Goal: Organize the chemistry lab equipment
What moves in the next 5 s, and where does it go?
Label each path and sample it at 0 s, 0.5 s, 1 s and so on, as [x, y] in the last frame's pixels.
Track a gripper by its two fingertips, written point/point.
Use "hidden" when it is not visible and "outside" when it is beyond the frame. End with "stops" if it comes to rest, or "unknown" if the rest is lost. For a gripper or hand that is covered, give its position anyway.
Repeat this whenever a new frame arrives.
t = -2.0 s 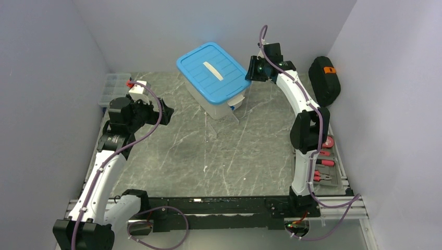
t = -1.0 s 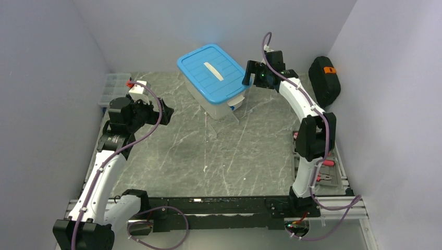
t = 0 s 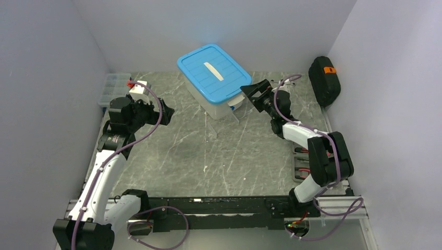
white storage bin with blue lid: [214, 80] [214, 80] [214, 80] [214, 80] [213, 80] [210, 79] [206, 79] [203, 78] stops
robot's right gripper: [241, 87]/[249, 97] [237, 86]/[244, 97] [234, 87]/[241, 99] [235, 89]/[242, 97] [233, 89]/[240, 96] [231, 86]/[239, 92] [230, 84]/[237, 89] [230, 82]/[236, 87] [230, 80]/[236, 83] [231, 78]/[236, 81] [238, 75]/[242, 76]

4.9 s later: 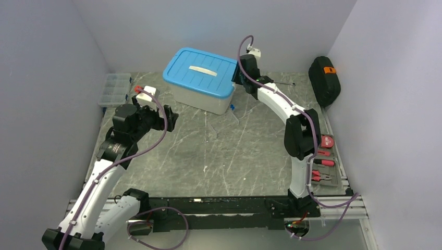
white storage bin with blue lid: [201, 80] [206, 84] [209, 85] [210, 85] [212, 86] stops
robot's left gripper: [157, 107]/[177, 114] [154, 103]/[174, 105] [159, 84]/[177, 82] [169, 88]/[182, 86] [175, 85]/[179, 85] [177, 91]/[181, 90] [184, 104]/[187, 103] [171, 104]/[186, 101] [169, 98]/[182, 92] [174, 94]/[182, 87] [180, 92]/[185, 86]
robot's right gripper: [235, 76]/[240, 77] [241, 74]/[245, 74] [241, 71]/[245, 70] [242, 69]/[244, 68] [242, 68]/[242, 68] [243, 68]/[243, 68] [243, 67]/[243, 67] [232, 73]/[245, 67] [242, 73]/[257, 69] [243, 78]/[258, 76] [240, 79]/[254, 78]

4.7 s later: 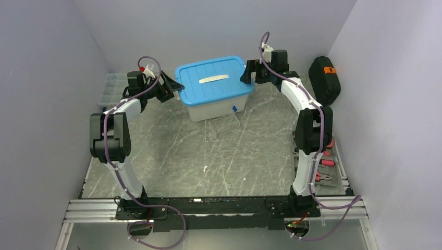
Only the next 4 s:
robot's left gripper: [176, 95]/[184, 87] [181, 92]/[185, 86] [179, 91]/[185, 86] [179, 88]/[186, 85] [178, 86]/[185, 84] [178, 90]/[184, 89] [178, 96]/[184, 95] [176, 103]/[192, 101] [151, 94]/[171, 96]
robot's right gripper: [241, 80]/[255, 78] [239, 79]/[252, 78] [239, 79]/[251, 78] [239, 79]/[251, 78] [239, 79]/[250, 78] [238, 79]/[248, 78] [235, 79]/[246, 77] [236, 79]/[251, 76] [263, 74]/[283, 75]

